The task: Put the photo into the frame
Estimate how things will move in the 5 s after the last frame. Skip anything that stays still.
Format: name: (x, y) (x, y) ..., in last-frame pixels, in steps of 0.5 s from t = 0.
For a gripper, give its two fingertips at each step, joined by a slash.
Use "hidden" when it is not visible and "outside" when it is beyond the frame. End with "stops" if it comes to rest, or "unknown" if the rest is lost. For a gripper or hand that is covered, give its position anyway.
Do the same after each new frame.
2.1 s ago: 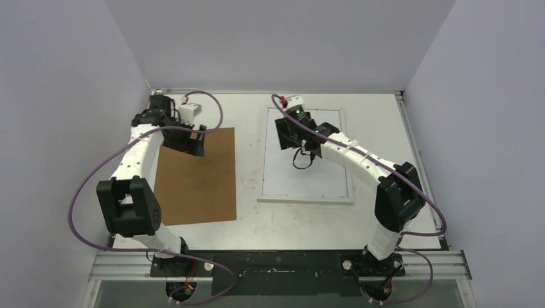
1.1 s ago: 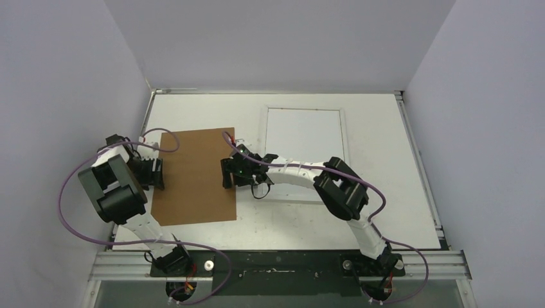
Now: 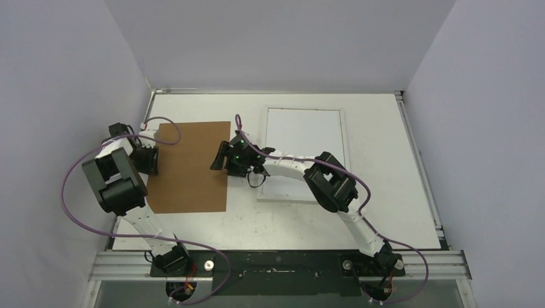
brown backing board: (190, 165) (198, 163) (196, 164) (196, 164) (197, 164) (198, 164) (198, 165) (201, 165) (204, 165) (206, 165) (208, 166)
robot's left gripper: (152, 173)/(159, 174) (160, 169)/(166, 170) (151, 175)/(159, 175) (145, 168)/(146, 169) (147, 165)/(148, 166) (157, 165)/(158, 165) (159, 166)/(160, 166) (160, 166)/(161, 166) (164, 168)/(165, 168) stops
robot's right gripper: (210, 169)/(226, 173) (185, 168)/(199, 172) (208, 168)/(232, 167) (219, 169)/(242, 166) (218, 166)/(242, 164) (224, 160)/(248, 160) (225, 162)/(248, 162) (221, 167)/(244, 167) (221, 168)/(244, 168) (220, 166)/(243, 168) (217, 164)/(240, 168)

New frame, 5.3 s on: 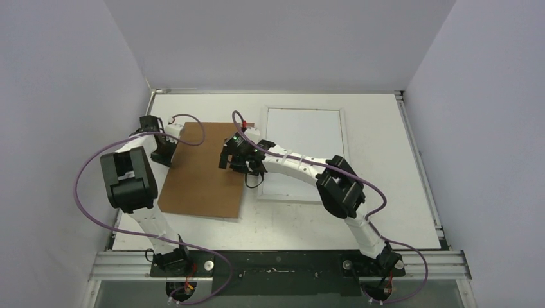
brown backing board: (209, 166) (219, 165) (229, 165) (236, 167) (241, 169) (243, 169) (243, 169) (243, 169) (239, 167) (236, 163) (255, 146)
robot's left gripper: (170, 165)/(171, 165) (179, 163)/(180, 164) (192, 162)/(193, 163) (199, 164)/(200, 164) (203, 165)/(204, 166) (204, 165)/(205, 166) (204, 165)/(205, 166) (204, 165)/(204, 166) (201, 165)/(202, 166) (202, 167)/(203, 167) (199, 153)/(203, 154)
robot's right gripper: (221, 167)/(244, 171) (228, 166)/(252, 171) (240, 164)/(263, 171) (252, 169)/(274, 176) (256, 166)/(278, 174) (271, 167)/(294, 176) (267, 166)/(287, 174) (267, 174)/(280, 179) (267, 174)/(274, 178) (254, 160)/(257, 163) (270, 142)/(271, 143)

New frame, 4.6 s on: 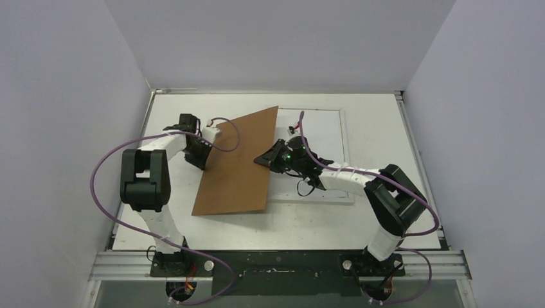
brown backing board: (237, 163) (264, 140) (298, 120) (312, 131) (310, 135) (308, 136) (306, 139) stops
robot's left gripper: (204, 168)/(205, 169) (190, 137)/(194, 138) (211, 149)/(215, 151) (226, 153)/(230, 154) (227, 151)/(230, 153) (226, 152)/(229, 153) (225, 154)/(229, 155) stops
robot's right gripper: (254, 161)/(256, 162) (281, 129)/(282, 130) (323, 115)/(324, 117) (335, 128)/(336, 129) (333, 130)/(333, 131) (329, 131)/(330, 132) (327, 134)/(328, 135) stops

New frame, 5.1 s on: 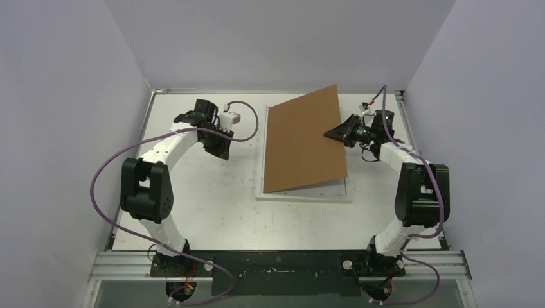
brown backing board: (302, 139) (304, 137) (302, 139) (301, 138) (299, 140) (297, 142) (295, 143) (291, 146) (289, 149) stops
white picture frame: (304, 152) (304, 152) (304, 152) (303, 152) (301, 153) (299, 153) (297, 154) (293, 154) stops
robot's left gripper: (225, 157)/(228, 158) (225, 158)/(228, 159) (225, 159)/(228, 161) (225, 159)/(228, 160) (226, 159)/(229, 160) (238, 165)/(241, 167) stops
robot's right gripper: (325, 134)/(326, 135) (325, 133)/(326, 134) (324, 135)/(325, 136) (323, 134)/(324, 135) (320, 137)/(321, 138) (320, 141)/(321, 142) (317, 142)/(319, 143) (314, 148)/(320, 151) (311, 150)/(322, 153) (310, 151)/(324, 153) (312, 152)/(329, 153)

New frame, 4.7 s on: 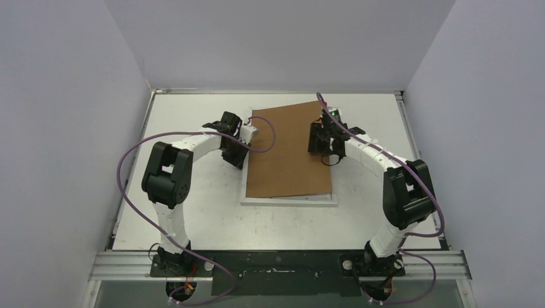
robot's left gripper: (239, 166)/(242, 168) (240, 167)/(243, 169) (241, 168)/(243, 169) (239, 157)/(242, 158) (239, 154)/(241, 155) (237, 153)/(239, 154) (237, 154)/(239, 155) (237, 152)/(240, 153) (237, 152)/(240, 153) (238, 146)/(240, 147) (241, 147)/(243, 148)
robot's right gripper: (310, 150)/(326, 151) (315, 157)/(332, 157) (315, 163)/(332, 161) (324, 129)/(334, 129) (328, 117)/(338, 119) (321, 118)/(332, 121) (318, 118)/(329, 121) (317, 118)/(327, 120) (316, 118)/(326, 121) (313, 123)/(326, 125) (316, 139)/(329, 140)

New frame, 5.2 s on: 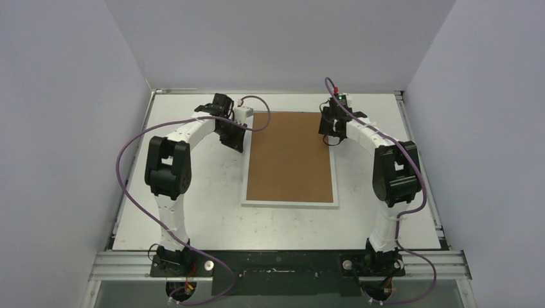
robot's right gripper: (323, 132)/(336, 134) (318, 148)/(331, 150) (318, 154)/(331, 156) (317, 156)/(329, 158) (315, 155)/(330, 157) (296, 165)/(310, 164) (281, 193)/(286, 192) (274, 203)/(278, 202) stops

